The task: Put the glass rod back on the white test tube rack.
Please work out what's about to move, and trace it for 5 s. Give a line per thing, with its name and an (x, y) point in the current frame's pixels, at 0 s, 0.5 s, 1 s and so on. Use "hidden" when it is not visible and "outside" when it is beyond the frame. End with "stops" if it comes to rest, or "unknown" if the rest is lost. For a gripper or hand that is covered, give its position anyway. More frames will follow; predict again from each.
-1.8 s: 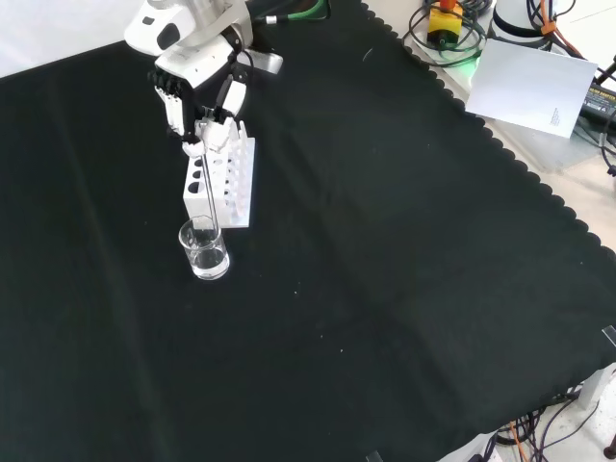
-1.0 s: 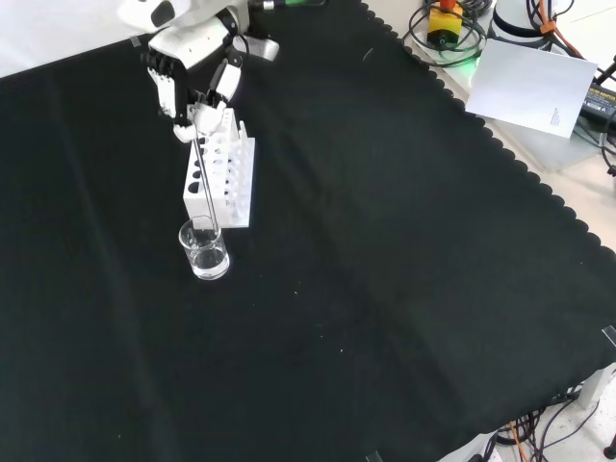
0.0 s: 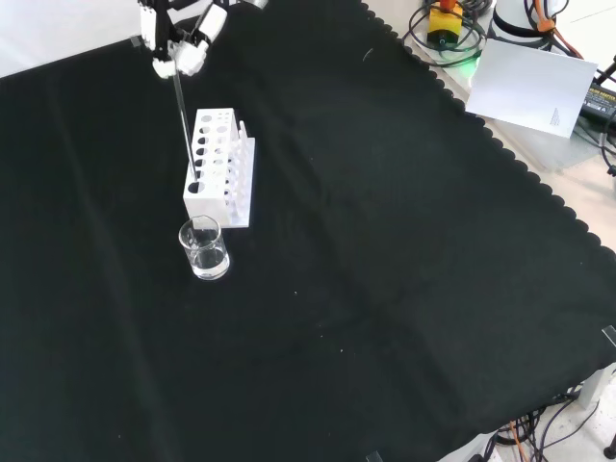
clear glass rod: (184, 115) (173, 87) (167, 63) (172, 62) (178, 61) (193, 56) (199, 48) (203, 52) (203, 61) (198, 67) (194, 73)
robot's hand: (179, 69) (167, 42) (161, 20) (162, 18) (171, 19) (184, 16) (194, 3) (198, 13) (200, 18) (192, 30) (188, 33)

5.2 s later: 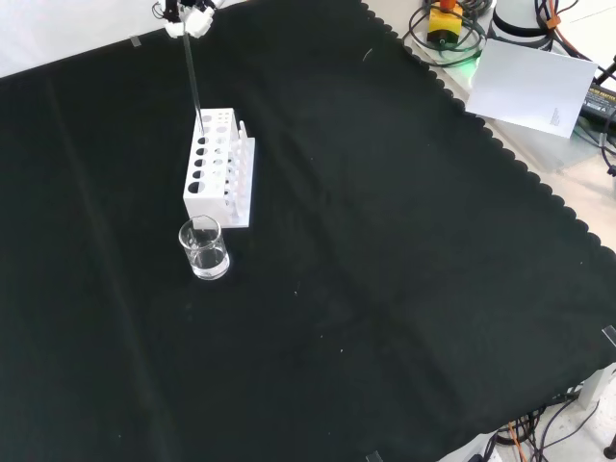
clear glass rod: (192, 74) (191, 75) (192, 80) (193, 81) (193, 84) (192, 83) (193, 93) (196, 107) (198, 115) (200, 124) (203, 128)
robot's hand: (187, 33) (183, 34) (185, 39) (186, 41) (186, 43) (183, 42) (185, 54) (187, 69) (186, 83) (189, 84) (192, 87)

